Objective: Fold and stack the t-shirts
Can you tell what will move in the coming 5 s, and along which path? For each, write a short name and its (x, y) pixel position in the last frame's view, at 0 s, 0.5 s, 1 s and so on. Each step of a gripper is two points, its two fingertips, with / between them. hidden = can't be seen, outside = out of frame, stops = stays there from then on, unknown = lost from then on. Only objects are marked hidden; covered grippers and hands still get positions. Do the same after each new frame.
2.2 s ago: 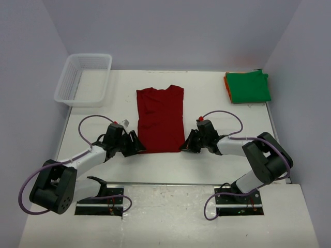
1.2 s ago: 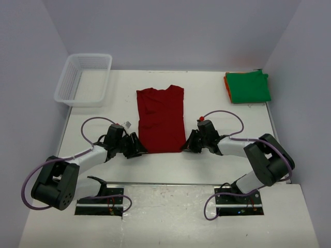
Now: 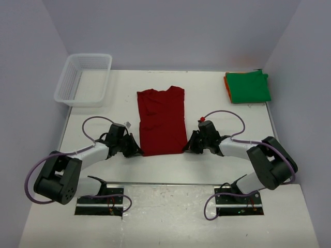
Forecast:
red t-shirt: (162, 122) (161, 125) (161, 128) (161, 129) (162, 129) (162, 126) (162, 122) (161, 119) (162, 118) stops
robot's left gripper: (143, 153)/(143, 153) (138, 153)/(138, 153) (137, 155)/(137, 155) (136, 150)/(136, 150) (135, 147)/(135, 147) (136, 129)/(136, 129) (138, 116)/(138, 116) (136, 107)/(136, 107) (141, 102)/(141, 102) stops
robot's right gripper: (183, 150)/(183, 150) (182, 151)/(182, 151) (185, 150)/(185, 150) (187, 152)/(187, 152) (186, 145)/(187, 145) (186, 131)/(186, 131) (186, 118)/(186, 118) (183, 106)/(183, 106) (184, 107)/(184, 107) (183, 106)/(183, 106) (182, 104)/(182, 104)

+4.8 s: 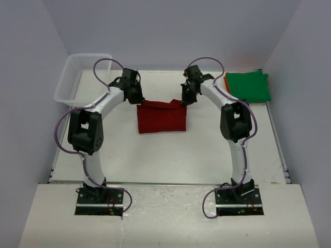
robot's left gripper: (143, 102)/(143, 102) (139, 98)/(141, 98) (147, 85)/(147, 85) (166, 101)/(166, 101) (160, 113)/(160, 113) (152, 108)/(152, 108) (148, 126)/(148, 126) (140, 131)/(140, 131) (134, 132)/(134, 132) (132, 120)/(132, 120) (165, 120)/(165, 120)
robot's right gripper: (182, 106)/(182, 106) (175, 93)/(183, 94) (183, 95)/(183, 95) (172, 115)/(172, 115) (172, 122)/(172, 122) (175, 126)/(175, 126) (175, 127)/(175, 127) (177, 127)/(177, 127) (180, 128)/(180, 128) (184, 113)/(186, 114) (188, 102)/(197, 104)

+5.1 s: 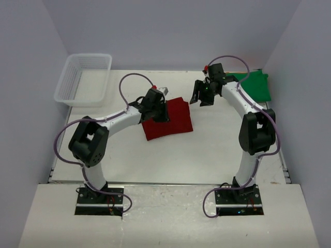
red t-shirt: (166, 118) (165, 120) (165, 123) (162, 125) stops
robot's left gripper: (170, 121)/(170, 121) (175, 126)/(175, 126) (170, 132)/(170, 132) (169, 133)/(169, 133) (178, 131)/(178, 131) (179, 140)/(179, 140) (181, 142)/(181, 142) (169, 127)/(169, 127) (160, 130)/(160, 130) (164, 143)/(167, 143) (168, 145)/(171, 146)
robot's right gripper: (190, 103)/(199, 105) (189, 105)/(199, 107) (186, 114)/(196, 118) (182, 123)/(192, 128) (181, 122)/(191, 127) (181, 124)/(191, 130) (180, 125)/(190, 131) (180, 125)/(190, 131) (180, 125)/(191, 131) (187, 119)/(198, 124) (191, 115)/(204, 119)

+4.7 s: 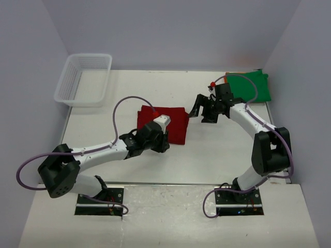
robot's left gripper: (166, 145)/(169, 146) (172, 147)/(174, 149) (163, 139)/(167, 150) (171, 138)/(176, 148) (172, 140)/(176, 149) (176, 142)/(181, 151) (178, 137)/(183, 144) (178, 141)/(178, 141) (182, 139)/(182, 139) (185, 136)/(185, 136) (185, 135)/(185, 135)
robot's right gripper: (189, 116)/(201, 121) (191, 116)/(204, 121) (190, 117)/(202, 121) (190, 117)/(203, 121) (192, 116)/(204, 121) (193, 116)/(205, 121) (193, 116)/(204, 120) (192, 116)/(204, 121) (188, 124)/(197, 131) (186, 126)/(194, 133) (183, 125)/(191, 132)

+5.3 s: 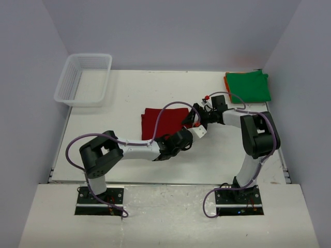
red t-shirt: (167, 126) (167, 126) (167, 126) (167, 126) (167, 125) (176, 113) (190, 103) (206, 97) (220, 91) (232, 83) (234, 80)
robot's left gripper: (185, 135)/(185, 135) (185, 134)/(185, 134) (184, 134)/(184, 134) (184, 134)/(184, 134) (174, 126)/(188, 138) (162, 127)/(179, 135) (160, 136)/(176, 145) (156, 135)/(172, 143) (152, 133)/(168, 141) stops
robot's right gripper: (181, 123)/(190, 131) (180, 120)/(188, 127) (179, 123)/(185, 128) (182, 125)/(182, 125) (182, 123)/(182, 123) (188, 108)/(189, 108) (200, 94)/(200, 94) (220, 91)/(221, 91) (231, 81)/(231, 81) (240, 72)/(240, 72) (242, 69)/(242, 69)

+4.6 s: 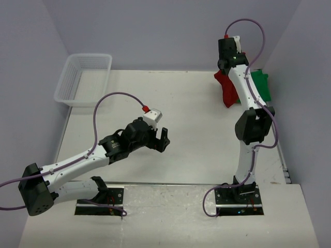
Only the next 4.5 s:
red t-shirt: (233, 82) (234, 80) (235, 78) (239, 82) (240, 87) (242, 84) (246, 77) (243, 83) (246, 85) (253, 86)
robot's left gripper: (154, 133)/(169, 141) (154, 134)/(169, 142) (154, 135)/(169, 143) (154, 135)/(169, 143) (154, 137)/(169, 145) (154, 138)/(169, 146) (156, 138)/(170, 146) (156, 138)/(170, 147) (157, 140)/(171, 148) (158, 141)/(171, 149)
robot's right gripper: (240, 71)/(240, 71) (242, 68)/(243, 68) (245, 66)/(245, 66) (250, 74)/(250, 74) (253, 79)/(253, 79) (256, 74)/(256, 74) (261, 66)/(261, 66) (256, 73)/(256, 73) (262, 76)/(262, 75) (256, 70)/(270, 67)

